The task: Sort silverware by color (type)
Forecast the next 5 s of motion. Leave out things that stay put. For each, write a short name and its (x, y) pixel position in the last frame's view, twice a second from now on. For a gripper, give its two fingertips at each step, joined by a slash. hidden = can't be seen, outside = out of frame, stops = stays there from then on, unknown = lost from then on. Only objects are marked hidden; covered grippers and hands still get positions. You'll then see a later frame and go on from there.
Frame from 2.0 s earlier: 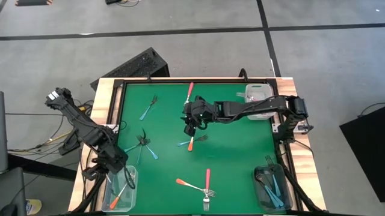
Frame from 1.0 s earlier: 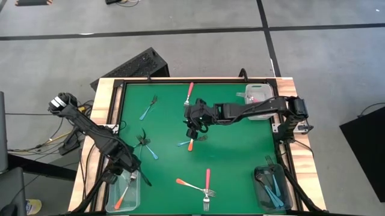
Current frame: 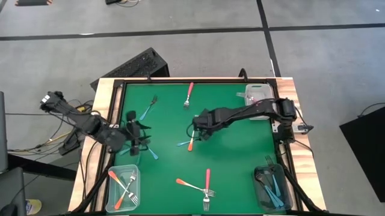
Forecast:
pink-handled fork: (207, 190) (207, 190) (207, 190) (207, 190) (207, 190) (207, 190) (207, 190) (207, 190) (207, 190) (208, 177) (214, 162)
orange-handled fork: (195, 187) (195, 187) (195, 187) (195, 187) (195, 187) (195, 187) (195, 187) (195, 187) (195, 187) (196, 177) (199, 166)
robot's left gripper: (151, 128)/(152, 135) (168, 130)/(168, 135) (170, 124)/(171, 130) (171, 126)/(172, 131) (172, 123)/(173, 128) (172, 123)/(173, 128) (171, 121)/(172, 126) stops
robot's right gripper: (210, 126)/(214, 123) (223, 132)/(228, 129) (215, 161)/(220, 158) (208, 172)/(213, 168) (206, 176)/(210, 171) (217, 169)/(217, 163) (212, 177)/(207, 174) (210, 182)/(205, 179) (211, 182)/(205, 179) (214, 172)/(211, 169) (224, 161)/(223, 158)

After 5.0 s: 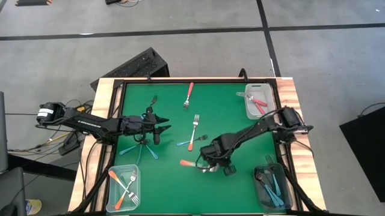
pink-handled fork: (214, 162) hidden hidden hidden (257, 104) (256, 105) (255, 106) (257, 107) (257, 108) (257, 108) hidden
orange-handled fork: (199, 166) (208, 146) stops
robot's left gripper: (169, 120)/(171, 125) (169, 121)/(171, 125) (169, 121)/(171, 126) (168, 120)/(169, 125) (167, 120)/(169, 125) (167, 120)/(169, 125) (167, 120)/(169, 125) (166, 118)/(168, 123) (167, 118)/(169, 123) (169, 122)/(171, 127) (171, 128)/(172, 134)
robot's right gripper: (224, 161)/(223, 158) (235, 131)/(236, 128) (257, 108)/(260, 107) (264, 111)/(269, 107) (250, 101)/(256, 96) (241, 99)/(246, 93) (246, 95)/(246, 95) (258, 92)/(258, 92) (256, 98)/(260, 95) (229, 96)/(233, 93) (213, 130)/(216, 126)

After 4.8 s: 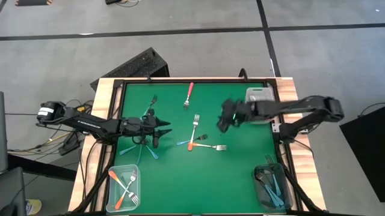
orange-handled fork: (208, 146) (208, 146) (208, 146) (207, 146) (199, 145) (194, 145) (193, 146) hidden hidden hidden (122, 185)
orange-handled fork: (193, 133) (193, 133) (193, 133) (193, 133) (191, 130) (188, 127) stops
robot's left gripper: (171, 124)/(172, 129) (170, 132)/(171, 137) (168, 131)/(169, 137) (168, 132)/(169, 138) (175, 139)/(175, 145) (192, 143)/(191, 149) (192, 139)/(192, 143) (176, 145)/(176, 145) (133, 169)/(133, 169) (111, 179)/(111, 179) (118, 177)/(118, 177)
robot's right gripper: (218, 118)/(222, 114) (206, 140)/(208, 135) (206, 149)/(207, 144) (211, 148)/(211, 147) (201, 149)/(201, 148) (198, 147)/(198, 147) (197, 149)/(197, 149) (191, 139)/(192, 135) (191, 133)/(193, 129) (189, 129)/(192, 125) (189, 128)/(192, 123)

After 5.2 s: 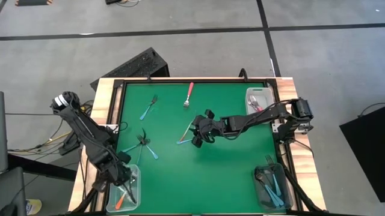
orange-handled fork: (188, 127) (188, 127) (188, 127) (188, 127) (188, 127) (189, 127) (186, 128) (183, 130) (184, 129) (182, 130) (164, 139)
robot's left gripper: (115, 178)/(114, 180) (125, 175)/(123, 177) (150, 150)/(150, 150) (163, 140)/(163, 141) (166, 127)/(166, 127) (166, 131)/(167, 132) (172, 131)/(172, 134) (181, 127)/(181, 130) (188, 126)/(189, 132) (188, 128)/(188, 129) (167, 143)/(167, 143)
robot's right gripper: (190, 129)/(192, 124) (189, 129)/(192, 123) (186, 133)/(189, 128) (188, 130)/(191, 126) (190, 121)/(192, 116) (194, 124)/(194, 119) (194, 125)/(194, 125) (190, 130)/(190, 128) (199, 122)/(199, 121) (199, 120)/(200, 118) (197, 117)/(198, 116)

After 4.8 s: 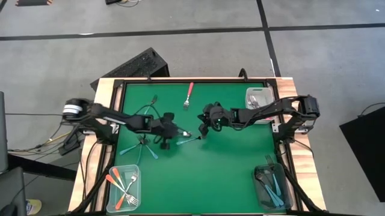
orange-handled fork: (176, 131) (144, 152) (123, 173) (120, 184) (121, 188) stops
blue-handled black fork: (192, 140) (192, 140) (192, 140) (192, 140) (192, 140) (192, 140) (192, 140) (193, 139) (196, 138) (199, 136) (225, 151)
robot's left gripper: (179, 133)/(179, 133) (141, 152)/(141, 152) (120, 174)/(120, 175) (123, 184)/(123, 185) (129, 178)/(125, 183) (161, 156)/(159, 162) (175, 143)/(174, 149) (178, 129)/(178, 134) (174, 125)/(175, 130) (173, 125)/(174, 129) (174, 119)/(176, 124)
robot's right gripper: (197, 118)/(198, 116) (197, 116)/(197, 115) (196, 115)/(197, 114) (196, 116)/(197, 115) (196, 122)/(196, 121) (191, 139)/(192, 135) (194, 138)/(195, 135) (192, 142)/(193, 137) (196, 142)/(197, 140) (201, 139)/(201, 139) (229, 150)/(229, 150)

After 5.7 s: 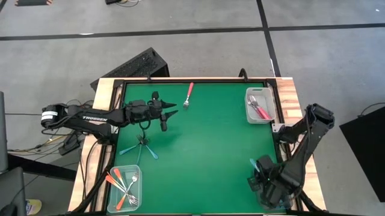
blue-handled black fork: (260, 173) hidden hidden (269, 189) stops
robot's left gripper: (177, 105)/(178, 110) (177, 103)/(178, 108) (177, 104)/(179, 109) (174, 111)/(176, 115) (163, 119)/(164, 123) (146, 128)/(149, 131) (140, 131)/(143, 134) (140, 120)/(144, 122) (146, 109)/(149, 110) (149, 106)/(151, 108) (150, 102)/(152, 104)
robot's right gripper: (262, 175)/(262, 175) (273, 188)/(273, 187) (263, 185)/(269, 181) (233, 158)/(236, 153) (206, 136)/(208, 131) (202, 132)/(203, 127) (201, 129)/(202, 125) (194, 127)/(196, 123) (193, 130)/(195, 125) (194, 130)/(196, 125) (194, 126)/(196, 122)

